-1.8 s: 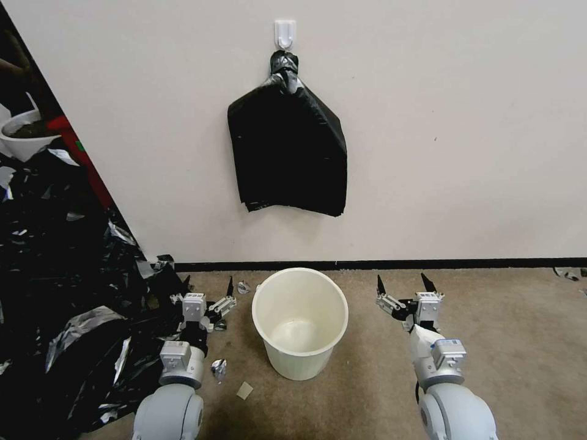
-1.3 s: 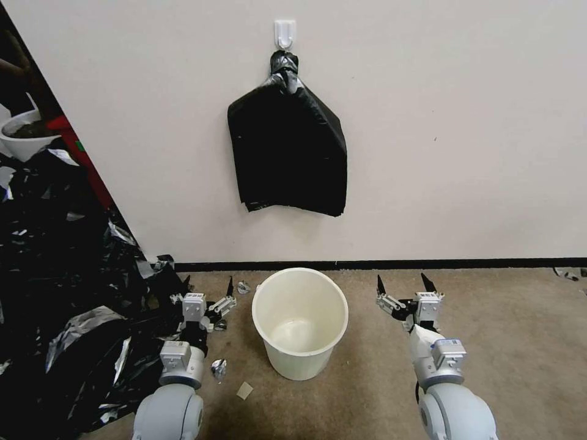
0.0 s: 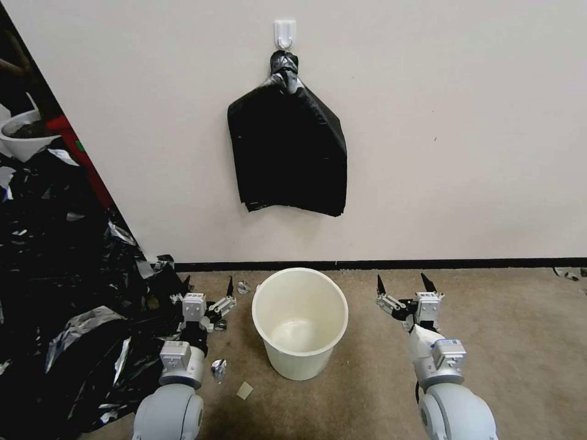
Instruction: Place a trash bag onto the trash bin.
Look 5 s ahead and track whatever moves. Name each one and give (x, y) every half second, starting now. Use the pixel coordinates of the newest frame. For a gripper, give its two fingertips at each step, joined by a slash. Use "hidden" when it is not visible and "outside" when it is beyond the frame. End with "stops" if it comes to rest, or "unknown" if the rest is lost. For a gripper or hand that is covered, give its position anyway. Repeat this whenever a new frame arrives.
robot's left gripper: (191, 279)/(232, 280) (191, 279)/(232, 280) (191, 279)/(232, 280) (193, 268)/(233, 265) (183, 241)/(229, 243) (169, 260)/(216, 258) (139, 259)/(191, 255) (140, 259)/(192, 254) (142, 260)/(194, 256) (143, 261)/(194, 257) (149, 263)/(199, 260)
robot's right gripper: (421, 276)/(379, 277) (421, 276)/(379, 277) (421, 276)/(379, 277) (447, 271)/(401, 265) (446, 252)/(398, 252) (337, 171)/(310, 165) (291, 90)/(266, 74) (293, 93)/(268, 77) (292, 98)/(268, 82) (291, 83)/(266, 65) (290, 81)/(265, 63)

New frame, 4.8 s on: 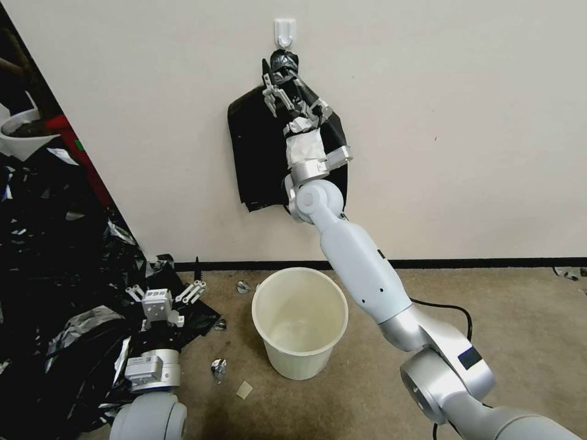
robot's left gripper: (146, 262)/(197, 259) (148, 264)/(198, 261) (147, 267)/(198, 263) (148, 267)/(198, 263) (148, 266)/(198, 262) (152, 266)/(201, 263) (152, 268)/(202, 264) (154, 270)/(202, 266) (157, 259)/(203, 255) (168, 166)/(215, 172) (215, 117)/(258, 147)
robot's right gripper: (290, 77)/(265, 59) (294, 87)/(270, 70) (287, 71)/(269, 57) (288, 80)/(271, 65) (286, 73)/(275, 64) (285, 70)/(284, 69) (283, 83)/(283, 83) (286, 116)/(286, 116) (270, 196)/(270, 196) (262, 213)/(262, 213) (261, 205)/(261, 205)

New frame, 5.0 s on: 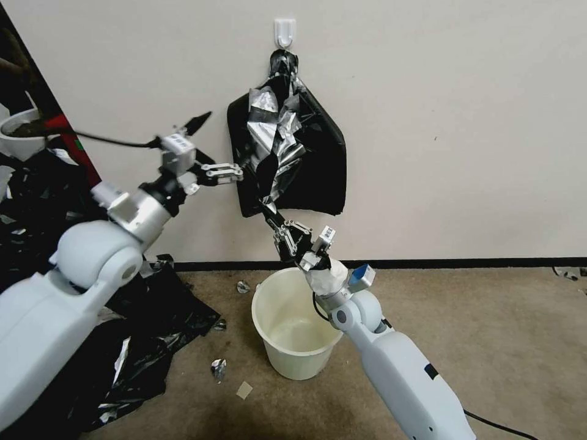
robot's left gripper: (215, 117)/(258, 147) (251, 137)/(281, 171) (254, 143)/(266, 156) (255, 139)/(255, 139) (266, 139)/(266, 139) (274, 143)/(274, 143) (279, 144)/(280, 144) (281, 144)/(281, 144) (279, 144)/(280, 144) (264, 141)/(264, 141) (262, 141)/(262, 141)
robot's right gripper: (261, 205)/(261, 205) (260, 204)/(260, 204) (263, 202)/(263, 202) (272, 199)/(272, 199) (342, 190)/(330, 197) (332, 140)/(294, 159) (311, 134)/(273, 159) (303, 138)/(277, 159) (291, 142)/(285, 147) (310, 144)/(310, 144) (329, 146)/(311, 153)

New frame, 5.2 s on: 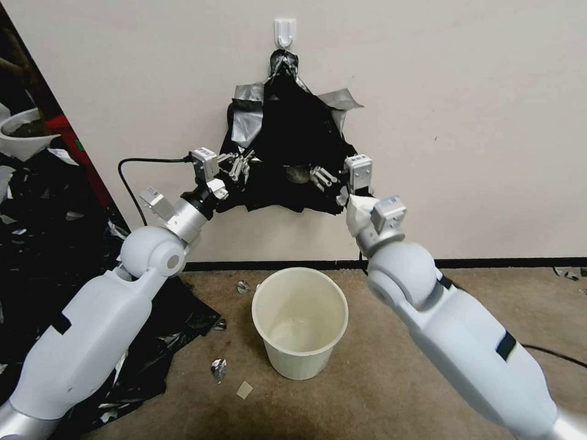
black trash bag: (288, 147) (286, 147) (285, 147) (284, 147) (283, 147) (283, 147) (283, 145) (293, 177) (300, 258) (302, 267) (303, 278)
robot's left gripper: (262, 140)/(262, 140) (260, 139)/(260, 139) (260, 139)/(260, 139) (259, 140)/(260, 140) (261, 138)/(261, 138) (260, 137)/(260, 137) (247, 137)/(248, 137) (253, 173)/(253, 173) (270, 208)/(270, 208) (274, 218)/(274, 218) (290, 255)/(290, 255)
robot's right gripper: (341, 142)/(310, 151) (346, 147)/(306, 154) (337, 123)/(300, 129) (335, 119)/(301, 126) (331, 121)/(303, 129) (323, 132)/(317, 134) (335, 167)/(335, 167) (344, 205)/(344, 205) (350, 221)/(350, 221) (338, 236)/(338, 236) (341, 264)/(341, 264)

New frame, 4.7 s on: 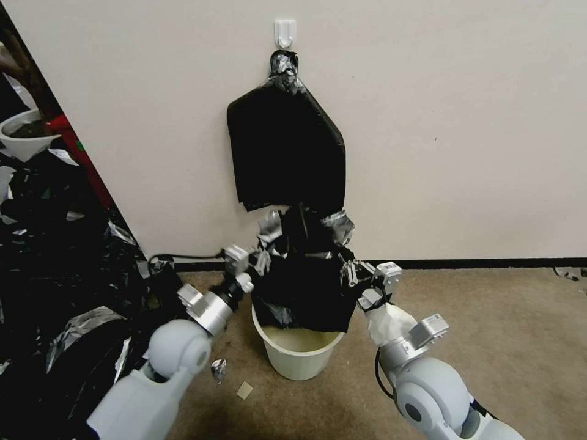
black trash bag: (303, 270) (304, 283) (305, 295) (303, 307) (306, 320) (304, 331) (303, 333) (301, 331) (299, 336) stops
robot's left gripper: (281, 236)/(281, 236) (288, 266)/(288, 266) (273, 291)/(273, 291) (265, 316)/(265, 316) (258, 340)/(258, 340) (254, 348)/(254, 348) (254, 346)/(254, 346) (237, 339)/(252, 345) (227, 329)/(267, 342) (199, 244)/(242, 249) (149, 240)/(192, 237)
robot's right gripper: (336, 243)/(336, 243) (345, 280)/(345, 280) (345, 300)/(345, 300) (348, 337)/(347, 337) (353, 357)/(353, 357) (346, 356)/(346, 356) (344, 352)/(344, 352) (360, 363)/(339, 371) (384, 316)/(339, 327) (351, 262)/(320, 272) (332, 275)/(311, 287)

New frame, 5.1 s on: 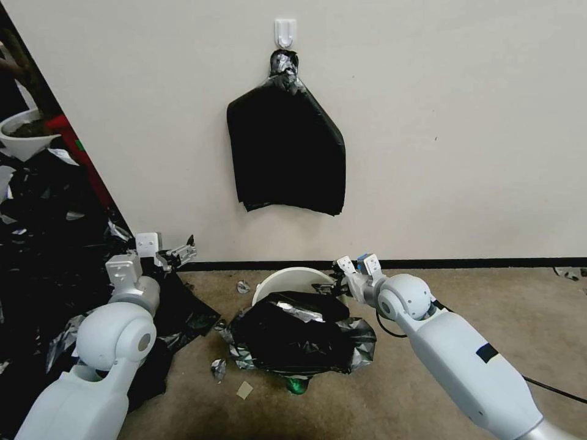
black trash bag: (299, 336) (288, 323) (316, 296) (325, 291) (327, 293) (329, 293) (335, 290) (340, 286) (345, 284) (343, 278) (332, 272)
white plastic trash bin: (300, 322) (301, 312) (340, 301) (351, 299) (353, 299) (354, 300) (352, 300) (349, 300) (349, 309) (338, 316) (325, 307)
robot's left gripper: (150, 241)/(193, 237) (151, 242)/(194, 237) (156, 244)/(198, 240) (162, 251)/(203, 246) (166, 255)/(206, 250) (218, 257)/(252, 253) (291, 281)/(322, 278) (308, 289)/(337, 287) (312, 296)/(324, 296) (306, 298)/(307, 298) (291, 255)/(292, 255)
robot's right gripper: (331, 275)/(313, 285) (333, 279)/(329, 280) (380, 298)/(378, 296) (395, 286)/(383, 278) (354, 265)/(319, 271) (365, 275)/(343, 277) (368, 272)/(367, 272) (376, 269)/(376, 269) (380, 266)/(380, 266) (402, 252)/(402, 252) (362, 318)/(362, 318)

